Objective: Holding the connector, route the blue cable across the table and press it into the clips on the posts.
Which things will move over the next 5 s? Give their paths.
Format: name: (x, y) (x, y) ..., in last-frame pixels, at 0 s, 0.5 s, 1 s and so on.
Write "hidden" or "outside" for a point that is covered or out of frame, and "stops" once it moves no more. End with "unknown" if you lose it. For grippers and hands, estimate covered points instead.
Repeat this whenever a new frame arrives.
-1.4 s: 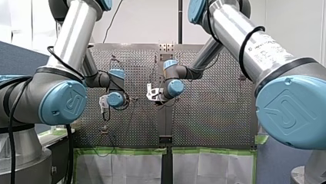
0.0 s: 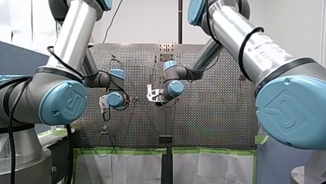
robot's left gripper: (125, 99) (125, 99) (120, 106) (118, 110) (119, 101) (123, 95) (123, 106) (126, 106) (126, 102) stops
robot's right gripper: (157, 103) (158, 116) (158, 116) (158, 116) (160, 103) (159, 96) (159, 102) (160, 101) (163, 101) stops

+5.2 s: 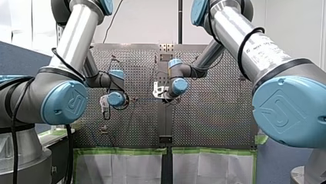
robot's left gripper: (125, 99) (125, 99) (122, 102) (123, 103) (126, 100) (135, 94) (146, 94) (146, 99) (148, 98) (148, 99) (148, 94)
robot's right gripper: (164, 100) (165, 97) (164, 97) (164, 97) (163, 97) (165, 98) (166, 96) (166, 96) (166, 96) (167, 96) (167, 86)

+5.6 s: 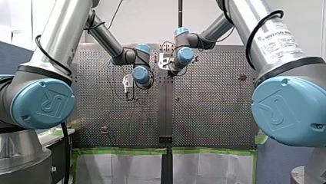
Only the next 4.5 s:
blue cable: (121, 116) (123, 111) (123, 109) (123, 107) (124, 106) stops
robot's left gripper: (148, 81) (149, 66) (145, 54) (147, 58) (147, 59) (146, 61) (148, 67) (148, 67) (148, 67) (149, 61)
robot's right gripper: (170, 74) (171, 63) (170, 59) (172, 57) (173, 58) (177, 57) (180, 57) (180, 58) (180, 59) (181, 64)

